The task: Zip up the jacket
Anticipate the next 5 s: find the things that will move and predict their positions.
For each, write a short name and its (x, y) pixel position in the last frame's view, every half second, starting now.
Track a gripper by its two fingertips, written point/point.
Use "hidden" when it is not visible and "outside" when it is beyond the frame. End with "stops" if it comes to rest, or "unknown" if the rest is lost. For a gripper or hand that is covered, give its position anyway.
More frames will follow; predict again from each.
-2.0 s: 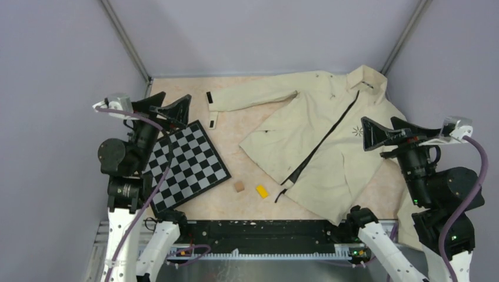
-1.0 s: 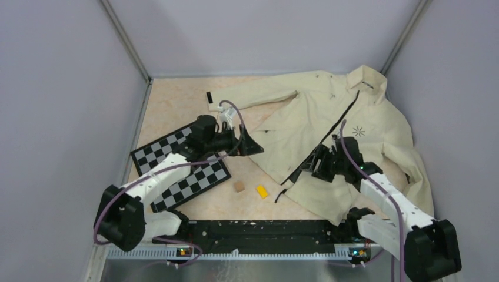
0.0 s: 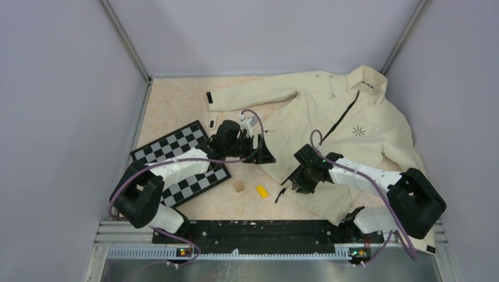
robot's left gripper: (262, 159)/(275, 160) (258, 159)/(271, 162) (257, 161)/(270, 164) (275, 171)/(282, 171) (285, 185)/(289, 184) (287, 181)/(291, 182) (289, 182)/(290, 182) stops
robot's right gripper: (293, 188)/(297, 191) (289, 186)/(295, 189) (292, 187)/(292, 187) (289, 179)/(289, 179) (289, 175)/(289, 175) (290, 177)/(290, 177) (290, 177)/(290, 177) (290, 177)/(295, 177) (295, 183)/(301, 185) (293, 178)/(302, 182) (288, 177)/(294, 180)

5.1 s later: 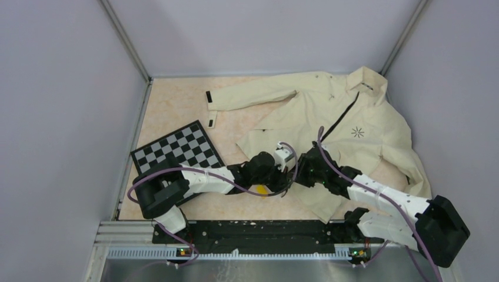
robot's left gripper: (289, 185)/(289, 186) (289, 185)/(291, 187) (278, 165)/(292, 173) (283, 166)/(291, 171) (280, 167)/(290, 174) (280, 166)/(286, 171) (282, 166)/(283, 167) (284, 158)/(284, 158) (284, 158)/(292, 163) (282, 171)/(290, 178) (283, 169)/(288, 173)
robot's right gripper: (287, 175)/(292, 178) (290, 177)/(290, 177) (295, 176)/(295, 176) (304, 180)/(304, 180) (306, 181)/(306, 181) (307, 183)/(307, 183) (305, 181)/(306, 182) (301, 182)/(301, 182) (302, 189)/(302, 189) (309, 189)/(309, 189) (313, 191)/(313, 191)

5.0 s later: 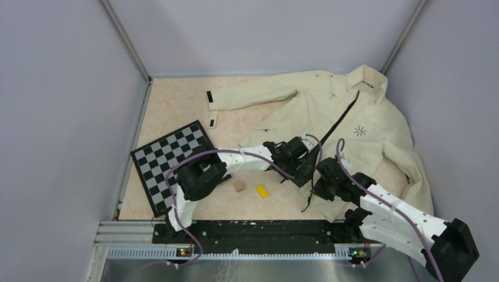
robot's left gripper: (282, 169)/(288, 175) (285, 169)/(285, 169) (289, 161)/(289, 161) (289, 158)/(289, 158) (287, 157)/(287, 157) (288, 157)/(288, 157) (289, 158)/(289, 158) (289, 158)/(289, 158) stops
robot's right gripper: (313, 191)/(313, 191) (315, 188)/(315, 189) (305, 187)/(305, 187) (294, 183)/(294, 183) (295, 182)/(295, 182) (293, 175)/(293, 175) (294, 174)/(294, 174) (295, 173)/(295, 173) (296, 172)/(296, 172) (296, 171)/(296, 172) (294, 168)/(294, 169)

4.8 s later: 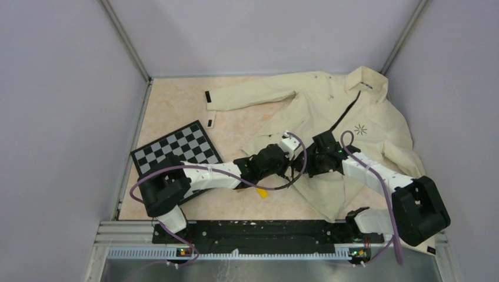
robot's left gripper: (291, 162)/(291, 162) (290, 162)/(290, 162) (279, 162)/(294, 170) (276, 171)/(288, 172) (280, 174)/(288, 175) (284, 173)/(286, 173) (285, 172)/(286, 172) (286, 174)/(286, 174) (283, 176)/(283, 176) (284, 176)/(284, 176) (279, 179)/(279, 179)

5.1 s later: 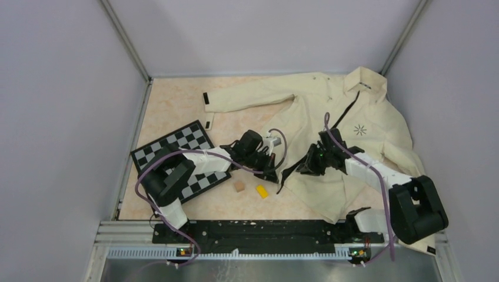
robot's right gripper: (296, 170)/(300, 172) (279, 173)/(294, 170) (290, 178)/(307, 187) (269, 201)/(279, 182) (277, 198)/(275, 184) (274, 192)/(283, 178) (280, 188)/(285, 189) (281, 190)/(284, 192) (276, 191)/(280, 193) (274, 191)/(278, 193) (275, 191)/(275, 191)

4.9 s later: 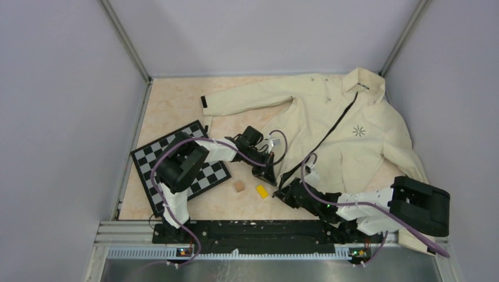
robot's right gripper: (275, 193)/(276, 193) (278, 183)/(278, 183) (284, 177)/(284, 177) (286, 172)/(286, 172) (294, 158)/(298, 161) (294, 168)/(300, 167) (287, 178)/(292, 176) (284, 182)/(286, 182) (283, 179)/(283, 179) (283, 179)/(283, 179) (291, 169)/(291, 169)

